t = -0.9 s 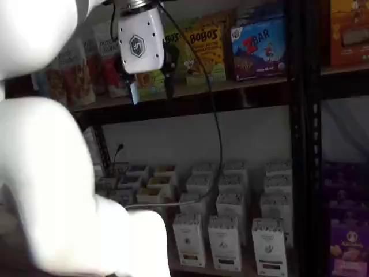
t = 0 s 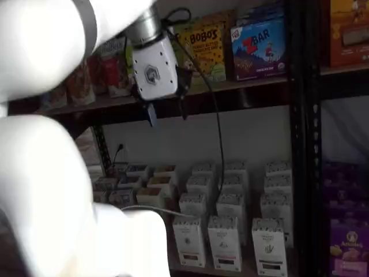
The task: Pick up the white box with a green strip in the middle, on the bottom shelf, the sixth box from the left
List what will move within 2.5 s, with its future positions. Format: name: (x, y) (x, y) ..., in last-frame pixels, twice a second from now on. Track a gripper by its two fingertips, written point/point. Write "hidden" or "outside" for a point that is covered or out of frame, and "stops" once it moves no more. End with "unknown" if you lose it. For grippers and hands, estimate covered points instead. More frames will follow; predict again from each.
gripper: (155, 121)/(184, 114) (176, 162)/(203, 157) (194, 200)/(220, 195) (208, 221)/(233, 219) (212, 225)/(236, 224) (218, 226)/(241, 224)

